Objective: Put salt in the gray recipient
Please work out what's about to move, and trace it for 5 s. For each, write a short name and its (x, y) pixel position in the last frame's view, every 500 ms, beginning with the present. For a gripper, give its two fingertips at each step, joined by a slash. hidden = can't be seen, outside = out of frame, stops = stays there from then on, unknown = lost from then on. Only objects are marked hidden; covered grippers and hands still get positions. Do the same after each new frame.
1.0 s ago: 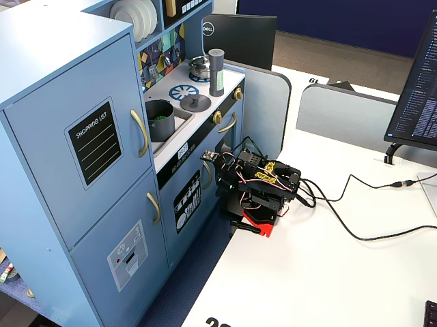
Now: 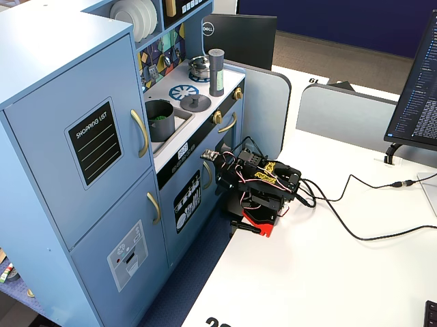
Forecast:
gray salt shaker: (216, 72) (216, 72) (216, 72) (216, 72) (216, 71) (212, 67) (174, 78) (163, 78) (154, 87) (151, 87) (151, 86)
black robot gripper: (216, 194)/(219, 195) (219, 139)/(226, 140) (209, 87)/(226, 88) (203, 76)/(222, 76) (198, 71)/(218, 69) (201, 62)/(217, 64) (167, 65)/(175, 75) (156, 63)/(147, 84) (151, 76)/(146, 97) (147, 75)/(142, 96) (144, 72)/(142, 95)

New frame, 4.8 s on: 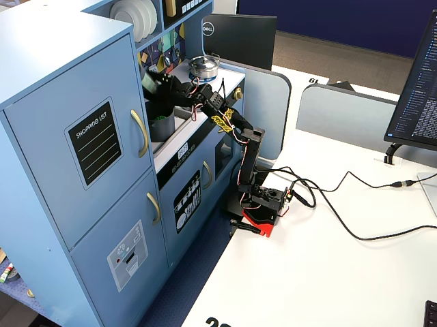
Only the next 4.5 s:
gray salt shaker: (150, 85) (151, 87) (202, 52) (209, 62) (214, 70) stops
black robot gripper: (146, 71)/(141, 94) (140, 74)/(143, 95) (191, 47)/(207, 50) (197, 57)/(213, 59) (202, 66)/(219, 67) (203, 71)/(221, 71) (207, 90)/(220, 92) (212, 140)/(215, 145) (213, 187)/(216, 188) (217, 195)/(220, 196)

